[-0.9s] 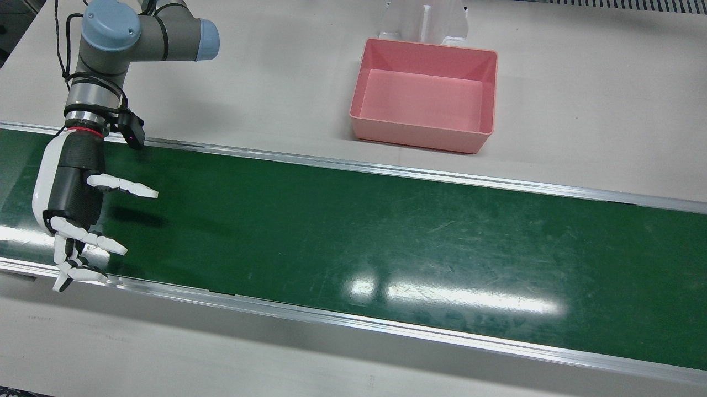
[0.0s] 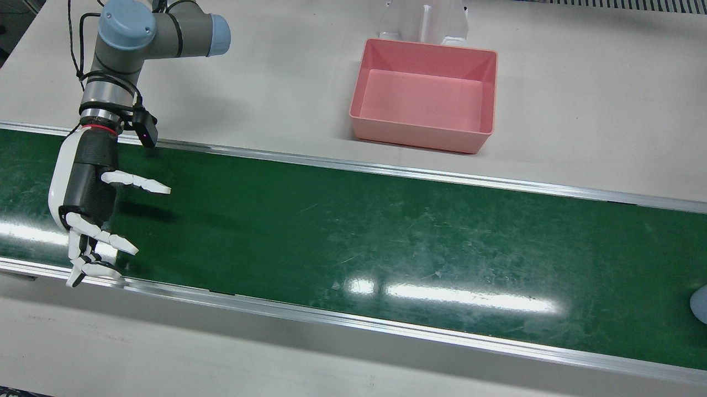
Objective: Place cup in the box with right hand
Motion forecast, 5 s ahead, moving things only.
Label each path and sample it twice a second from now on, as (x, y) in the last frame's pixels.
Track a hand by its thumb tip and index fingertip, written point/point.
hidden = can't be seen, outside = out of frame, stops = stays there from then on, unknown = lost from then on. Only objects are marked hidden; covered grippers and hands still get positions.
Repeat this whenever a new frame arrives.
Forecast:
blue plastic cup: (706, 296) (626, 282) (546, 269) (464, 257) (378, 244) (295, 233) (235, 220) (209, 204) (183, 187) (187, 163) (263, 119)
robot hand: (169, 191)/(136, 251) (173, 190)/(140, 256) (177, 189)/(144, 260) (182, 190)/(149, 263) (189, 196)/(158, 262) (197, 196)/(168, 258) (198, 186)/(169, 250) (193, 172)/(161, 234) (187, 158)/(153, 218) (204, 135)/(172, 193) (274, 94)/(255, 147)

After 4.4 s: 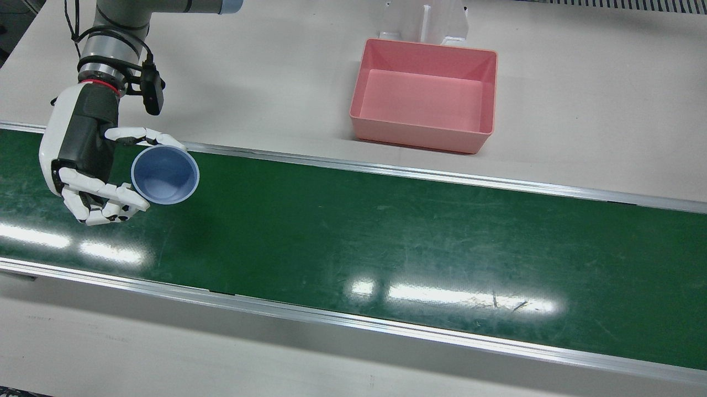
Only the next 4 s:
blue plastic cup: (165, 175) (240, 132) (316, 89) (392, 46) (416, 69) (438, 97) (456, 122) stops
robot hand: (183, 148)/(148, 206) (253, 106)/(231, 160) (323, 64)/(313, 115) (392, 22)/(396, 69) (402, 14)/(408, 61) (409, 8)/(415, 56) (398, 5)/(402, 55) (262, 28)/(247, 90) (126, 51)/(91, 125)

